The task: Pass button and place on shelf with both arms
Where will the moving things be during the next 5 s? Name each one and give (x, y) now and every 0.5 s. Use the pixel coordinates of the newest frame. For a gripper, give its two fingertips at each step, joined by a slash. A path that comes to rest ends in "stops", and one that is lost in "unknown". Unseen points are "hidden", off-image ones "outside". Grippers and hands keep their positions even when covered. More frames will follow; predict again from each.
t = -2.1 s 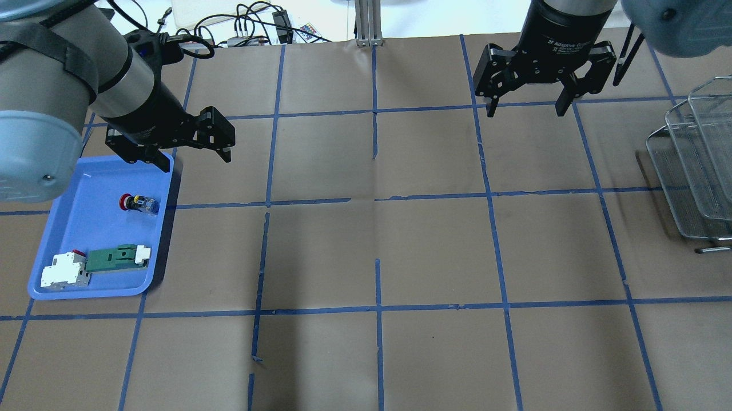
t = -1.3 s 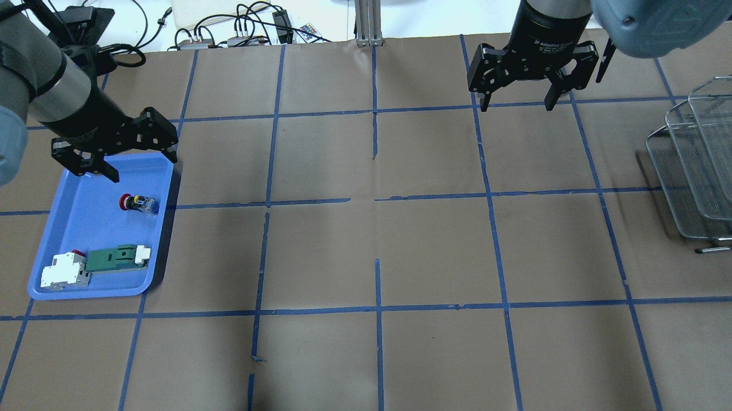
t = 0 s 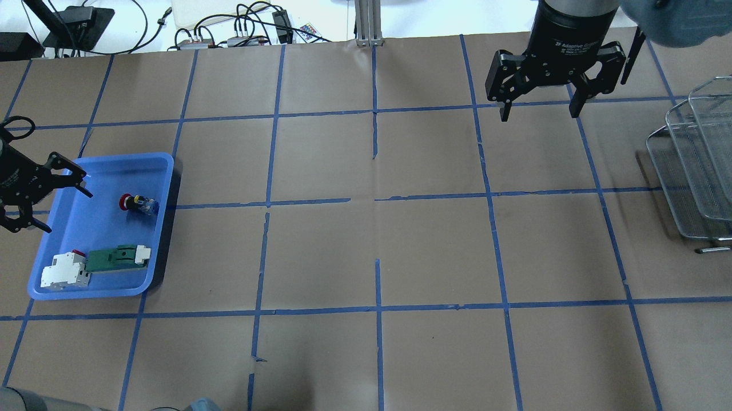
red-capped push button: (138, 203) (138, 203) (138, 203) (138, 202) (138, 197) (164, 178) (236, 160) (322, 150) (386, 136) (433, 129) (446, 131)
robot's left gripper: (51, 229)/(88, 197) (91, 225)/(119, 192) (117, 217)/(139, 185) (129, 213)/(144, 191) (131, 203)/(139, 189) (155, 190)/(163, 175) (230, 174)/(236, 158) (314, 170)/(318, 152) (382, 157)/(383, 138) (425, 156)/(423, 136) (444, 161)/(442, 140)
robot's right gripper: (506, 117)/(570, 113) (508, 119)/(572, 115) (509, 119)/(573, 115) (509, 120)/(573, 116) (510, 119)/(574, 115) (506, 124)/(570, 118) (483, 132)/(532, 114) (491, 143)/(514, 106) (482, 153)/(485, 106) (471, 164)/(470, 112) (471, 161)/(469, 108)

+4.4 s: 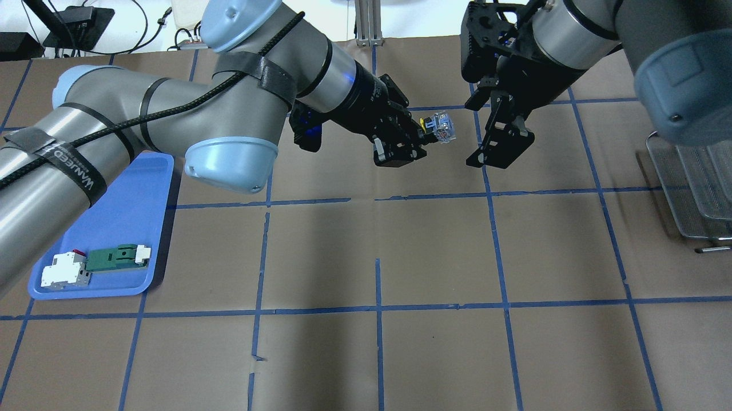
red-capped push button: (431, 129) (445, 131) (458, 133) (463, 131) (465, 130) (467, 130) (462, 137) (460, 141) (462, 144) (551, 130) (621, 128)
robot's left gripper: (422, 156)/(420, 136) (443, 161)/(440, 140) (455, 161)/(452, 139) (456, 160)/(454, 137) (457, 158)/(455, 135) (457, 157)/(455, 134) (457, 158)/(455, 136) (450, 163)/(446, 127) (430, 156)/(425, 114) (402, 145)/(402, 106) (333, 164)/(351, 125)
robot's right gripper: (472, 164)/(470, 112) (471, 161)/(469, 109) (471, 160)/(470, 107) (472, 165)/(471, 112) (476, 168)/(474, 114) (476, 167)/(476, 113) (472, 153)/(472, 130) (472, 152)/(472, 132) (479, 153)/(478, 133) (570, 135)/(572, 117) (685, 115)/(688, 99)

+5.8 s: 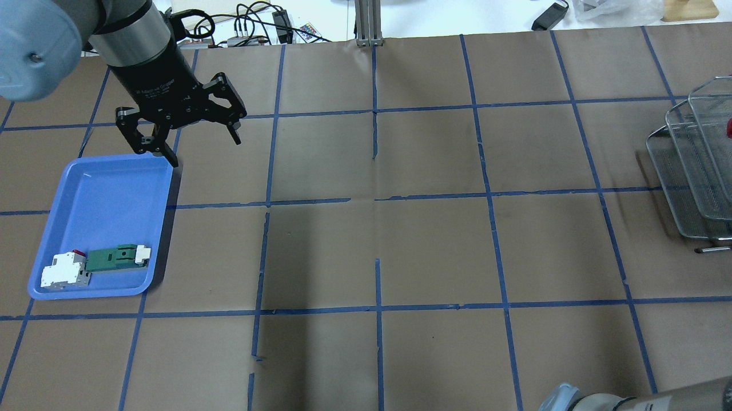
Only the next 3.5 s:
robot's left gripper: (181, 163)/(237, 142) (170, 139)/(227, 132) (171, 131)/(227, 126) stops
robot's right gripper: outside outside outside (656, 126)/(697, 96) (542, 129)/(597, 108) (498, 121)/(560, 111) (494, 112)/(559, 105) (492, 109)/(557, 102)

